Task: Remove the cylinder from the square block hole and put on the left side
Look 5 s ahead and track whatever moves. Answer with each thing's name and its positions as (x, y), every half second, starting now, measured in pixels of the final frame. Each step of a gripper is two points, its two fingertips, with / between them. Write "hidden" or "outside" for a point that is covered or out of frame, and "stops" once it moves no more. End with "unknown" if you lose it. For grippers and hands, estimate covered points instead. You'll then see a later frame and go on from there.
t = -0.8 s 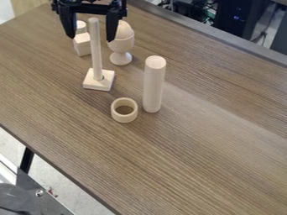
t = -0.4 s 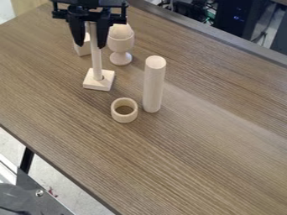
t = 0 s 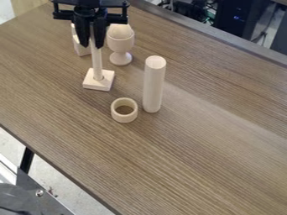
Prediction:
thin wooden rod: (96, 50) (93, 20) (82, 2) (55, 12) (54, 29) (52, 36) (50, 44) stops
black robot gripper: (85, 47)/(99, 48) outside outside (36, 4)/(51, 2) (42, 22)/(56, 20) (40, 30)/(54, 28) (38, 37)/(52, 36) (32, 38)/(55, 37) (24, 39)/(62, 36) (27, 30)/(66, 27) outside

